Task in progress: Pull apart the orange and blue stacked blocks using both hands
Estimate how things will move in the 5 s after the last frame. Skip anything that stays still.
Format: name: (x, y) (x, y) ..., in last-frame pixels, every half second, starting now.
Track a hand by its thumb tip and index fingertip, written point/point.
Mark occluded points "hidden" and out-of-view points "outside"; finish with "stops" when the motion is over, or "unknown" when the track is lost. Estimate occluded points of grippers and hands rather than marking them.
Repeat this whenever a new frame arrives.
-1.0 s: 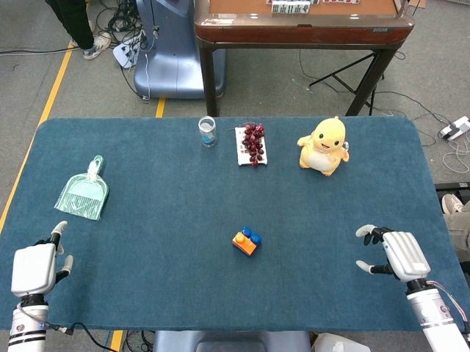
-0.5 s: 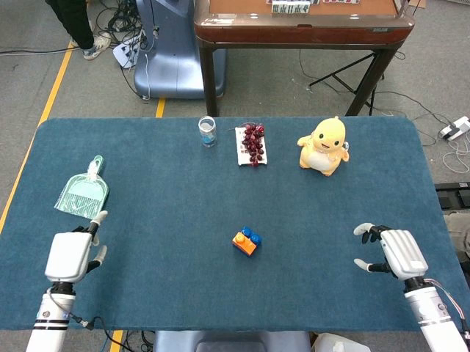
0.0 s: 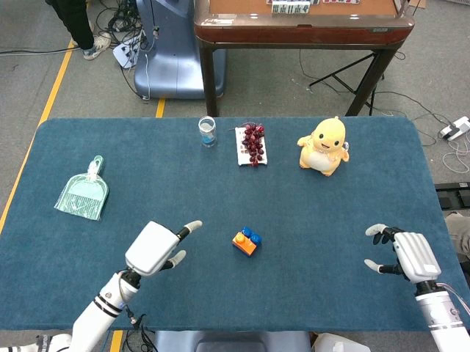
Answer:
orange toy block: (245, 243) (245, 243) (245, 243) (245, 243) (245, 243) (245, 243) (245, 243) (244, 243) (241, 243) (234, 236) (220, 224)
blue toy block: (249, 239) (249, 239) (249, 239) (249, 239) (249, 239) (249, 239) (249, 239) (249, 239) (248, 241) (243, 236) (230, 223)
left robot hand: (184, 252)/(201, 223) (228, 258)/(252, 231) (235, 254)/(258, 229) (235, 254)/(258, 232) (237, 252)/(256, 233) (238, 250)/(255, 234) (239, 250)/(255, 234) (239, 250)/(254, 234) (236, 250)/(252, 233) (232, 244)/(242, 224) (217, 232)/(222, 213)
right robot hand: (365, 261)/(366, 233) (368, 260)/(369, 233) (368, 261)/(370, 233) (369, 261)/(370, 234) (368, 263)/(369, 237) (368, 265)/(369, 238) (368, 265)/(368, 239) (367, 265)/(368, 239) (366, 264)/(367, 238) (359, 259)/(360, 232) (335, 248)/(335, 220)

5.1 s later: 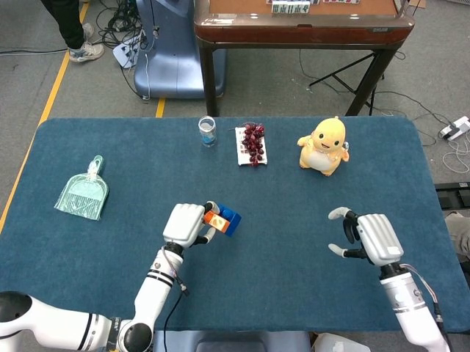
orange toy block: (217, 221) (208, 212) (211, 205) (213, 202) (214, 203) (215, 204) (216, 205) (214, 205) (212, 210) (217, 234) (214, 246)
blue toy block: (227, 220) (221, 211) (225, 203) (227, 200) (229, 201) (230, 202) (233, 203) (237, 204) (253, 209) (275, 216) (250, 218)
left robot hand: (214, 230)/(217, 210) (209, 221)/(210, 203) (213, 213)/(213, 195) (216, 211)/(214, 193) (217, 212)/(215, 194) (218, 212)/(216, 195) (218, 214)/(217, 196) (216, 213)/(215, 196) (214, 219)/(213, 202) (220, 241)/(220, 199) (186, 228)/(175, 178)
right robot hand: (329, 246)/(329, 217) (298, 238)/(297, 204) (270, 231)/(268, 196) (252, 221)/(252, 186) (243, 219)/(244, 184) (233, 220)/(235, 186) (228, 218)/(231, 189) (234, 219)/(238, 190) (250, 223)/(254, 195) (275, 228)/(277, 188) (297, 224)/(301, 172)

